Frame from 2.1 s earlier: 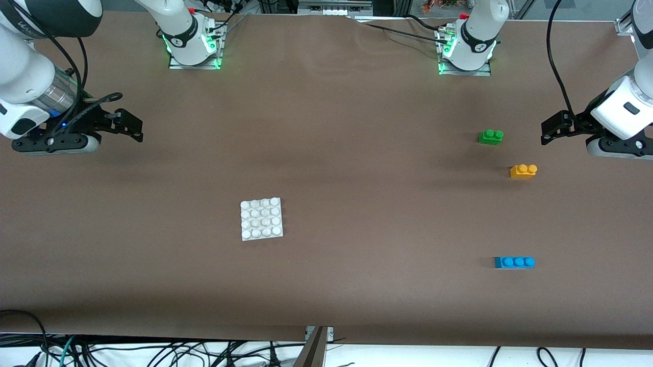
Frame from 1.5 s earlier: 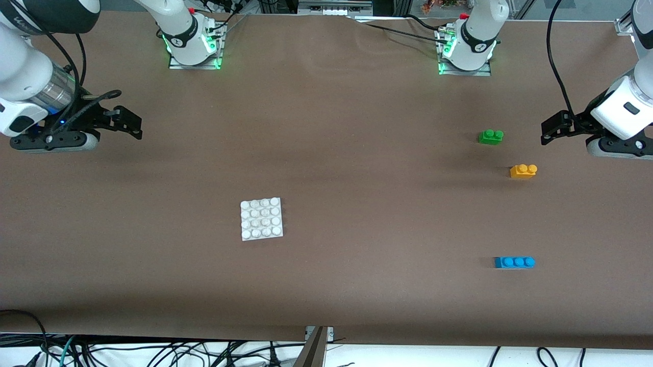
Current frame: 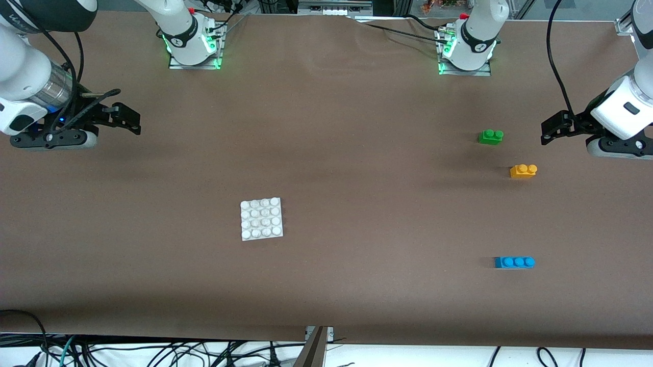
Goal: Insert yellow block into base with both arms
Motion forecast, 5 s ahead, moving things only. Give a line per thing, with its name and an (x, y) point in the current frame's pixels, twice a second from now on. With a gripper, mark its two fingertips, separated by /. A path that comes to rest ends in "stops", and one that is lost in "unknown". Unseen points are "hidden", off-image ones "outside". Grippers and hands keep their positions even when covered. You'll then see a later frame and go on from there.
white studded base: (261, 219) (261, 219) (261, 219) (261, 219) (261, 219) (261, 219) (261, 219) (261, 219) (261, 219) (269, 219) (285, 217)
robot's right gripper: (100, 133)/(138, 132) (101, 133)/(139, 132) (101, 133)/(139, 132) (107, 136)/(145, 134) (178, 188)/(209, 184) (226, 219)/(253, 217) (233, 224)/(259, 222) (236, 225)/(261, 223) stops

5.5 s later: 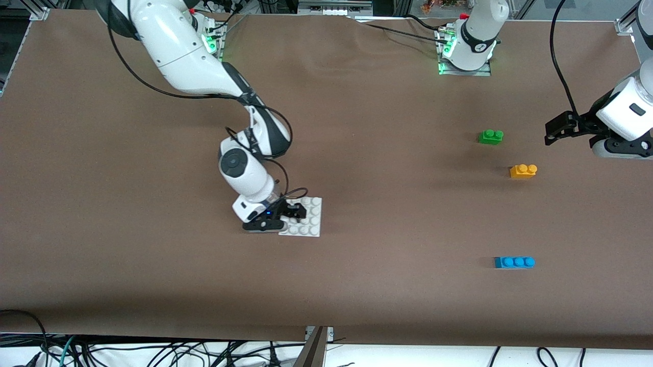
white studded base: (301, 216) (346, 206) (361, 201) (360, 204) stops
robot's left gripper: (547, 142)/(588, 144) (547, 142)/(588, 144) (547, 142)/(588, 144) (547, 142)/(588, 144) (548, 142)/(589, 144) (546, 144)/(586, 146) (549, 162)/(587, 164) (544, 183)/(577, 187) (524, 176)/(553, 179) (516, 170)/(543, 174) (513, 169)/(538, 172)
robot's right gripper: (278, 221)/(297, 221) (323, 213)/(342, 211) (341, 207)/(359, 204) (333, 210)/(358, 208) (315, 219)/(341, 222) (239, 216)/(268, 221) (130, 172)/(165, 172) (109, 151)/(145, 150) (104, 150)/(141, 149) stops

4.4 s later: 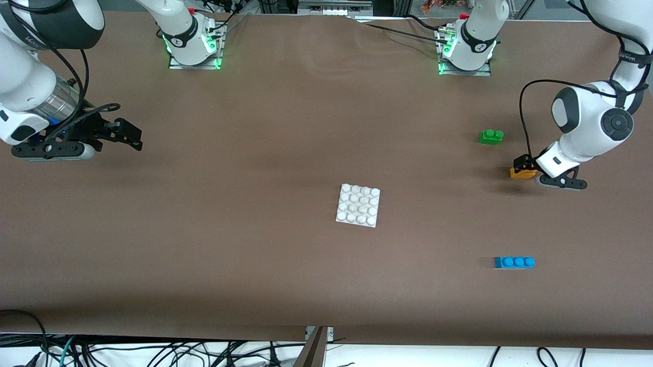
yellow block: (523, 171) (523, 171) (523, 171) (504, 174) (490, 176) hidden hidden hidden hidden hidden hidden
robot's left gripper: (516, 170)/(544, 174) (513, 169)/(539, 172) (512, 170)/(531, 173) (499, 173)/(518, 176) (461, 172)/(482, 177) (382, 174)/(402, 179) (350, 187)/(369, 192) stops
robot's right gripper: (103, 148)/(140, 148) (104, 147)/(140, 146) (103, 146)/(139, 146) (90, 144)/(128, 145) stops

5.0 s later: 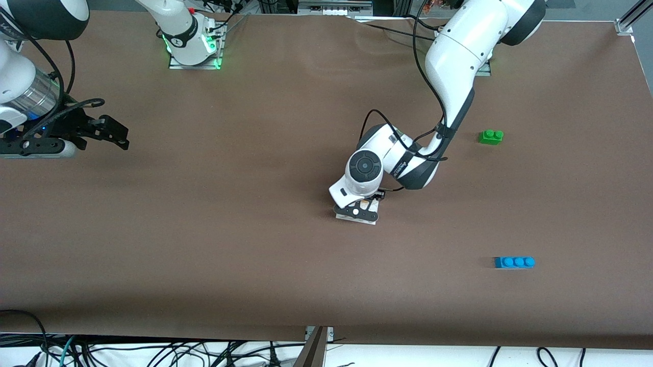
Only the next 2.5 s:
robot's left gripper: (350, 192)/(368, 196) (346, 191)/(372, 196) (367, 189)/(398, 192) (447, 169)/(485, 171) (521, 148)/(561, 147) (530, 139)/(569, 138)

